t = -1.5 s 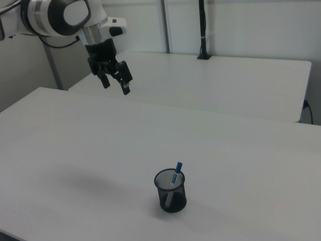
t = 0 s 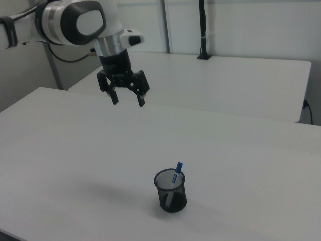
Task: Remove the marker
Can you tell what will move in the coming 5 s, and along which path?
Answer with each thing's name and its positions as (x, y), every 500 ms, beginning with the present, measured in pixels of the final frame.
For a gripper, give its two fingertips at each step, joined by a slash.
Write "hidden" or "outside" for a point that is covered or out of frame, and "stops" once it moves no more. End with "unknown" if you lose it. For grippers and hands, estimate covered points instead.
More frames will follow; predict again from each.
blue and white marker: (174, 185) (174, 185) (174, 185) (174, 185) (175, 186) (176, 186) (176, 162) (161, 143) (127, 131) (124, 160) (126, 169)
gripper: (142, 105)/(117, 104) (158, 130)/(132, 131) (179, 151)/(156, 150) (183, 162)/(168, 160) (184, 166)/(174, 164) (182, 165)/(178, 165) (186, 151)/(181, 150) (177, 108)/(172, 107) (136, 110)/(132, 108) (131, 147)/(127, 146) (138, 155)/(134, 154)

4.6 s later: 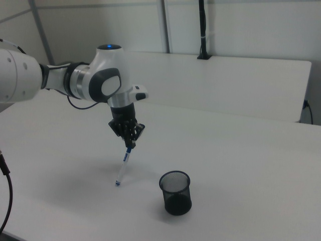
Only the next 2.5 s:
blue and white marker: (124, 166) (126, 170) (128, 172) stops
gripper: (133, 148)/(129, 147) (138, 156)/(134, 156) (143, 158)/(130, 155) (143, 140)/(125, 135) (128, 112)/(109, 106) (120, 107)/(100, 100)

